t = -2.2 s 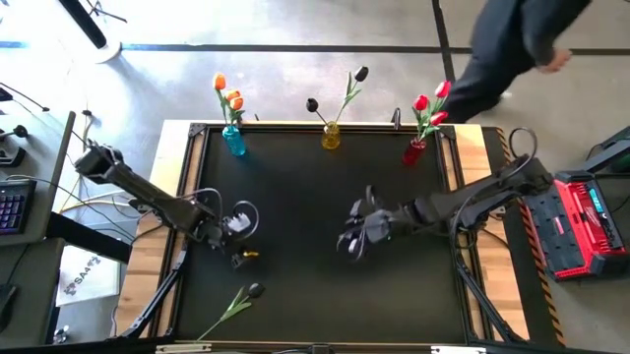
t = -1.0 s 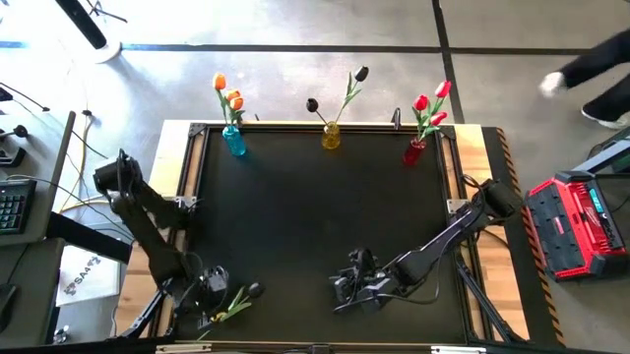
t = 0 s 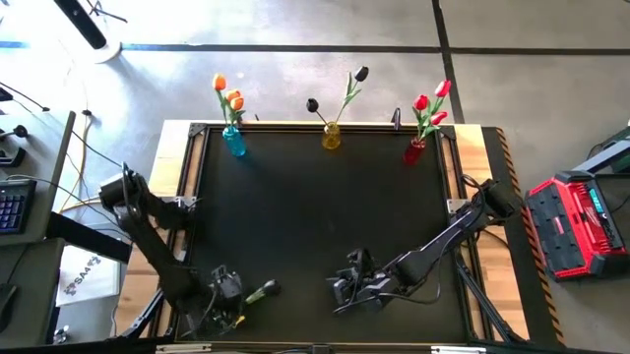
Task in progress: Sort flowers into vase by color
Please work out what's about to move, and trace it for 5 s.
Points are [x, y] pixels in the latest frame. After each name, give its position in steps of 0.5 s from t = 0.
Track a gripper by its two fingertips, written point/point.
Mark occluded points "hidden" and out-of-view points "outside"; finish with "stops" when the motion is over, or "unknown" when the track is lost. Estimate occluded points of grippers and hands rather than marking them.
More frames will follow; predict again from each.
black tulip with green stem: [245, 305] [276, 261] [294, 236] [302, 225] [316, 197] [344, 134] [354, 101] [345, 109] [345, 118] stops
left gripper: [234, 314]/[230, 318] [274, 262]/[271, 266] [299, 231]/[296, 235] [309, 216]/[307, 220] [299, 207]/[294, 228] [296, 192]/[293, 207] [301, 169]/[301, 175] [302, 171]/[302, 175] [301, 169]/[301, 173] [291, 153]/[294, 162] [296, 173]/[296, 176]
right gripper: [325, 279]/[336, 271] [301, 262]/[308, 249] [297, 234]/[302, 223] [304, 207]/[306, 204] [315, 188]/[318, 184] [345, 129]/[346, 125] [355, 89]/[357, 86] [345, 99]/[348, 95] [344, 99]/[343, 91] [343, 126]/[351, 111] [350, 167]/[350, 164]

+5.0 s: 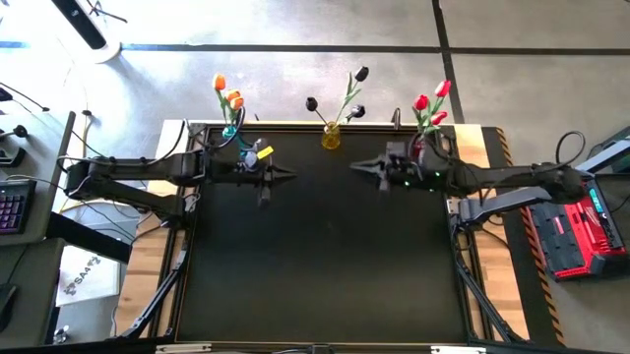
left gripper: [296, 173]/[296, 176] [301, 190]/[301, 193] [285, 193]/[285, 196] [281, 199]/[281, 201] [273, 195]/[273, 197] [266, 191]/[266, 194] [258, 189]/[258, 192] [250, 189]/[250, 192] [244, 190]/[244, 193] stops
right gripper: [350, 167]/[350, 164] [363, 196]/[363, 193] [372, 204]/[372, 201] [381, 207]/[381, 205] [384, 208]/[384, 205] [388, 209]/[388, 206] [394, 205]/[394, 202] [401, 199]/[401, 196] stops

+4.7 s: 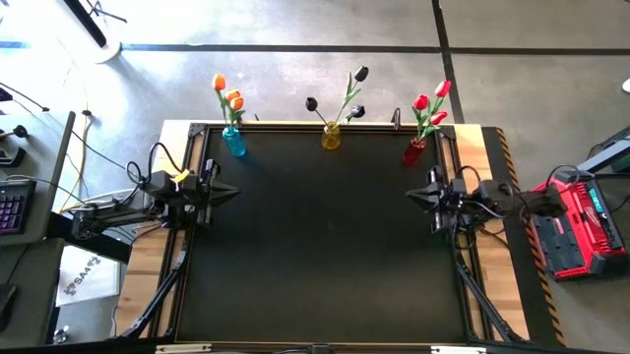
right gripper: [405, 195]/[405, 192] [403, 195]/[403, 192] [401, 195]/[401, 192] [399, 198]/[399, 195] [396, 205]/[396, 202] stops

